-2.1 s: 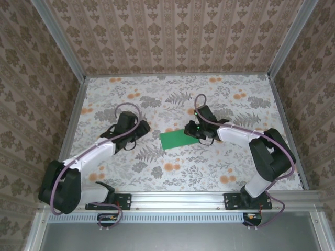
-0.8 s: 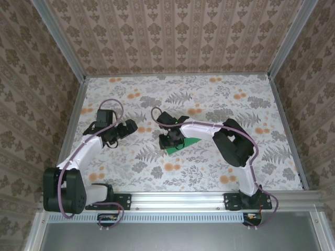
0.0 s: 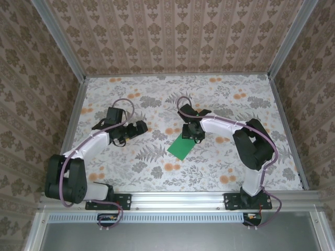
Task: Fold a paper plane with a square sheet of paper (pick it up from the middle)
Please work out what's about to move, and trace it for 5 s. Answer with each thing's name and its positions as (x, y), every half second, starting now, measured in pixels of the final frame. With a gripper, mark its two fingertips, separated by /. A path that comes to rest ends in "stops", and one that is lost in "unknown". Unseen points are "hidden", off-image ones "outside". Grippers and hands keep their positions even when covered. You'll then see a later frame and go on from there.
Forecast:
green folded paper: (185, 142) (183, 142) (174, 141) stops
robot's left gripper: (131, 136)/(145, 129) (140, 137)/(154, 131) (144, 142)/(158, 136) (135, 145)/(148, 135) (131, 146)/(143, 134) stops
robot's right gripper: (186, 136)/(195, 137) (185, 134)/(194, 135) (174, 131)/(182, 131) (168, 146)/(180, 143) (165, 155)/(179, 149) stops

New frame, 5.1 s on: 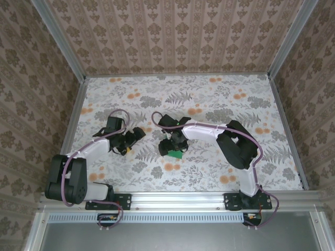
robot's left gripper: (131, 147)/(143, 136) (131, 147)/(143, 136) (131, 147)/(143, 136) (131, 147)/(143, 136) (131, 148)/(143, 136) (131, 148)/(143, 136) (132, 148)/(144, 136) (132, 148)/(144, 137) (133, 148)/(145, 137) (137, 146)/(149, 135) (151, 142)/(159, 135)

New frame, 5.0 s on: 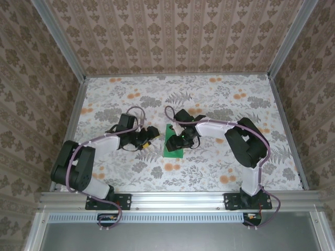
robot's left gripper: (150, 143)/(159, 135) (165, 140)/(171, 135) (167, 140)/(171, 136) (167, 140)/(170, 137) (167, 141)/(170, 138) (170, 149)/(173, 146) (172, 144)/(175, 142) (174, 143)/(178, 139) (175, 142)/(178, 139) stops
robot's right gripper: (169, 151)/(178, 149) (169, 150)/(178, 149) (168, 150)/(178, 149) (174, 138)/(178, 137) (177, 138)/(180, 138) (177, 138)/(180, 138) (177, 138)/(180, 138) (177, 136)/(182, 137) (178, 135)/(183, 137) (178, 135)/(183, 137) (180, 138)/(181, 138)

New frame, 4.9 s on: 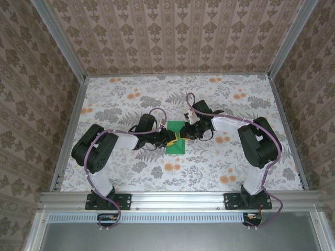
robot's right gripper: (180, 137)/(181, 138) (182, 140)/(183, 140) (182, 137)/(183, 138) (182, 138)/(183, 138) (182, 138)/(183, 138) (182, 138)/(183, 138) (182, 138)/(183, 138) (182, 138)/(183, 138) (180, 137)/(184, 138) (185, 137)/(187, 138) (179, 148)/(181, 148)

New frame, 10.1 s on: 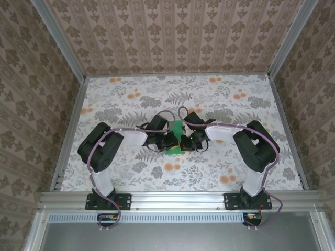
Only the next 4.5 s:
robot's left gripper: (176, 145)/(177, 145) (169, 141)/(170, 140) (163, 134)/(164, 133) (170, 138)/(172, 138) (172, 140)/(173, 140) (173, 140)/(174, 140) (173, 140)/(174, 140) (172, 138)/(175, 137) (171, 140)/(172, 139) (171, 140)/(172, 139)
robot's right gripper: (182, 151)/(182, 151) (183, 151)/(183, 151) (183, 150)/(183, 150) (180, 142)/(181, 142) (184, 140)/(185, 140) (184, 140)/(185, 140) (180, 147)/(180, 147) (181, 149)/(181, 149) (180, 149)/(180, 149) (175, 144)/(176, 144)

